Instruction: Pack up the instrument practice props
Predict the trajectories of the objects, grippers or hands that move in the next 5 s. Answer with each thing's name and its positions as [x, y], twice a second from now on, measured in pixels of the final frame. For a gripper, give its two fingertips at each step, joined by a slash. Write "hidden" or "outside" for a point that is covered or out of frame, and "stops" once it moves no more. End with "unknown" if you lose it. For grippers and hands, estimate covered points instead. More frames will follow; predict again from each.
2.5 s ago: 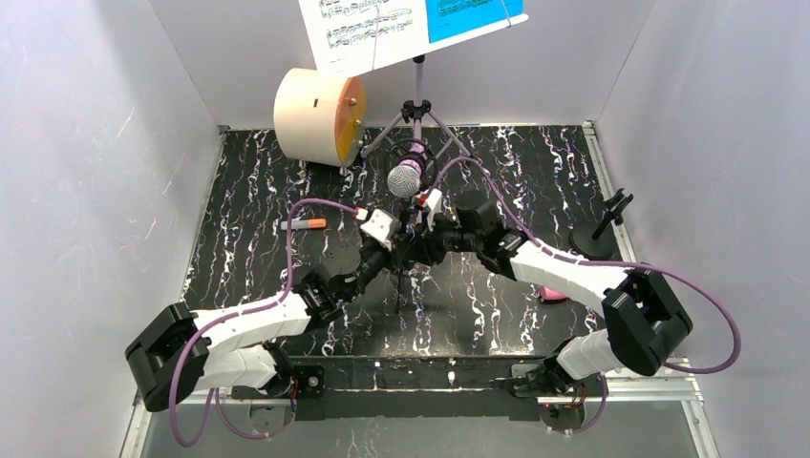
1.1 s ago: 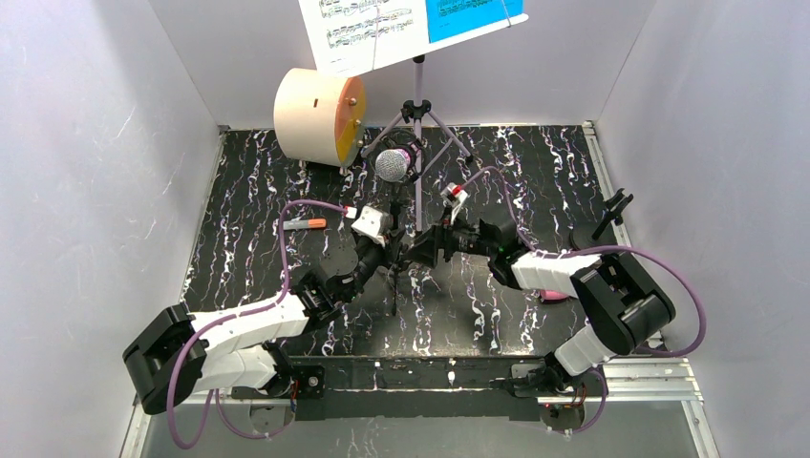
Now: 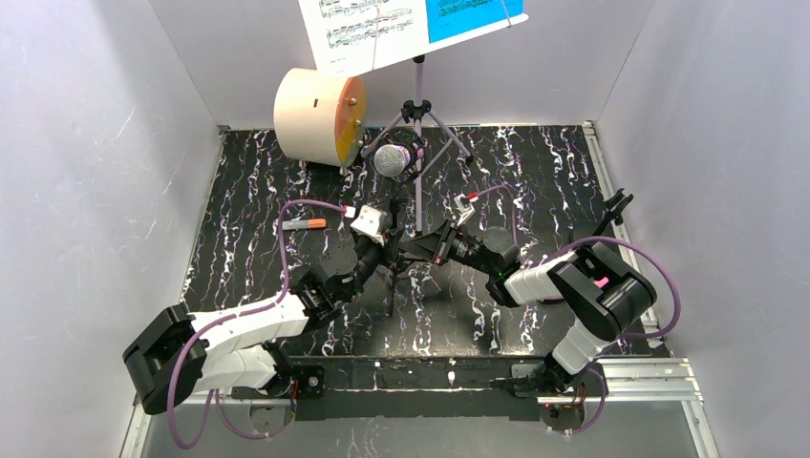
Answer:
purple glitter microphone: [395, 158] [390, 159] [386, 160] [381, 160] stops
robot's right gripper: [403, 245]/[403, 245] [402, 246]/[404, 245] [397, 244]/[399, 239] [396, 244]/[397, 239] [406, 262]/[412, 237] [400, 260]/[418, 244] [399, 246]/[409, 242] stops

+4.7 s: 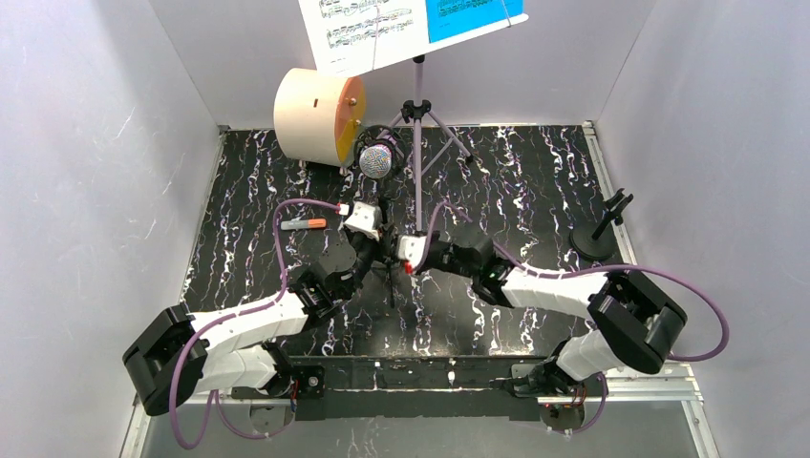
robot's right gripper: [394, 245]/[396, 236] [396, 243]/[395, 238] [410, 245]/[412, 226] [405, 251]/[421, 229] [398, 242]/[407, 238] [395, 241]/[399, 243] [395, 240]/[397, 241] [395, 242]/[397, 240] [393, 246]/[395, 237] [399, 246]/[398, 240] [400, 255]/[402, 238]

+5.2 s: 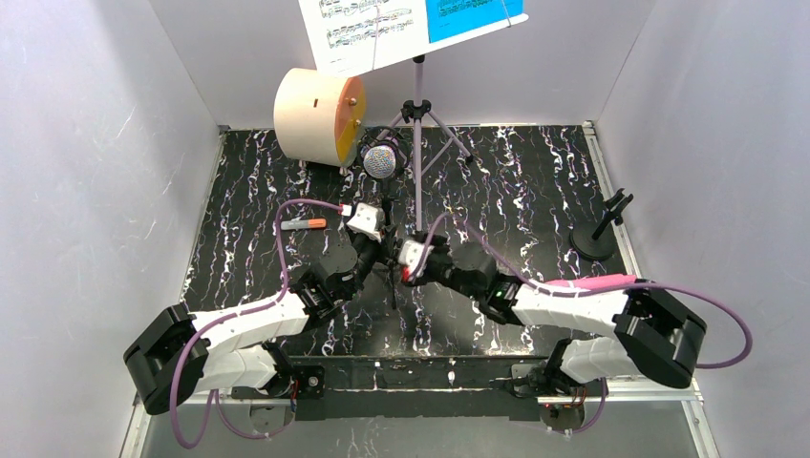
purple glitter microphone: [381, 159] [381, 159] [381, 159] [381, 159] [380, 159] [380, 160] [382, 161] [384, 162] [386, 163] [390, 164] [394, 173]
robot's left gripper: [396, 225]/[398, 226] [396, 225]/[398, 226] [396, 225]/[398, 226] [396, 225]/[398, 226] [396, 225]/[398, 226] [395, 225]/[397, 226] [398, 226]/[400, 227] [399, 227]/[401, 228] [400, 228]/[402, 229] [390, 236]/[407, 244] [375, 239]/[399, 249]
robot's right gripper: [399, 261]/[409, 235] [398, 245]/[412, 235] [397, 239]/[405, 239] [398, 242]/[402, 242] [399, 244]/[402, 244] [398, 246]/[401, 241] [406, 241]/[418, 220] [390, 217]/[402, 196] [386, 208]/[390, 201] [387, 210]/[391, 202] [389, 219]/[392, 211]

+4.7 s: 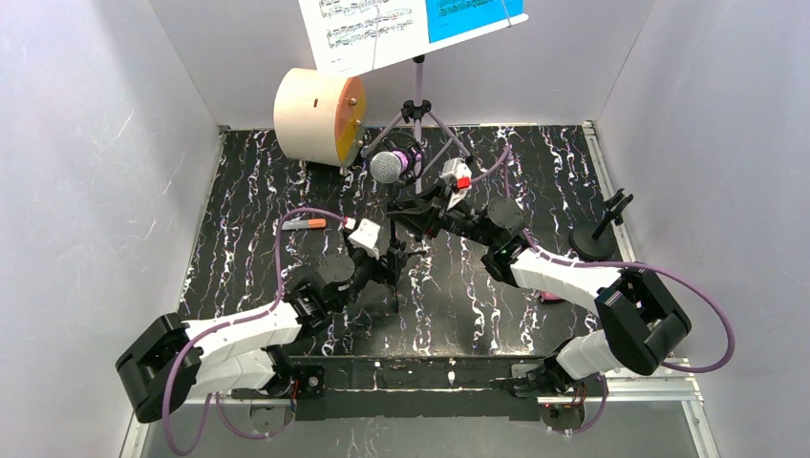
purple glitter microphone: [392, 164] [396, 181] [396, 196] [396, 202] [396, 201] [395, 199] [394, 199] [390, 201] stops
black tripod microphone stand: [395, 224] [398, 232] [399, 237] [399, 238] [398, 237] [396, 237] [395, 237] [391, 235] [390, 235] [387, 235] [376, 229]
robot's left gripper: [383, 240]/[406, 251] [368, 238]/[393, 248] [364, 237]/[390, 246] [365, 238]/[393, 247] [372, 224]/[401, 231] [377, 215]/[402, 220] [392, 215]/[405, 220] [399, 218]/[402, 220] [395, 218]/[399, 219] [391, 217]/[395, 217] [375, 207]/[379, 207]
robot's right gripper: [389, 212]/[392, 204] [390, 227]/[393, 220] [391, 241]/[394, 233] [402, 252]/[414, 224] [409, 233]/[423, 193] [395, 222]/[401, 181] [387, 220]/[389, 186] [383, 223]/[384, 189] [381, 218]/[381, 192] [381, 219]/[380, 192] [388, 231]/[385, 201]

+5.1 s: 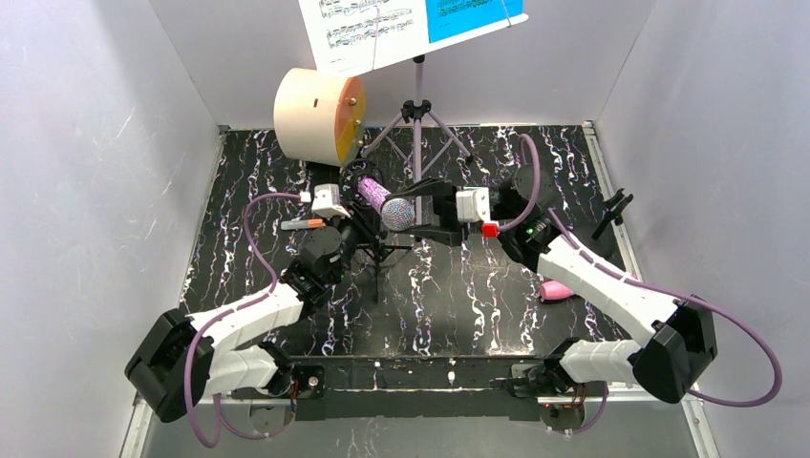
purple glitter microphone: [386, 204] [412, 214] [476, 257] [540, 300] [569, 313] [594, 317] [590, 308] [583, 303] [579, 295] hidden [578, 294]
pink toy microphone: [587, 286] [587, 286] [587, 286] [587, 286] [587, 286] [587, 286] [587, 286] [586, 282] [583, 269] [581, 262] [580, 262]
robot's left gripper: [374, 207]/[378, 206] [372, 205]/[376, 205] [356, 215]/[379, 210] [344, 214]/[377, 207] [306, 204]/[345, 201] [276, 213]/[319, 212] [270, 213]/[314, 212] [269, 212]/[313, 210] [271, 213]/[313, 210] stops
robot's right gripper: [390, 232]/[386, 201] [410, 237]/[410, 205] [448, 263]/[455, 239] [495, 303]/[502, 281] [532, 328]/[536, 306] [554, 338]/[554, 317] [553, 326]/[553, 305] [533, 311]/[538, 275] [466, 267]/[485, 233] [406, 278]/[422, 247] [364, 252]/[383, 226]

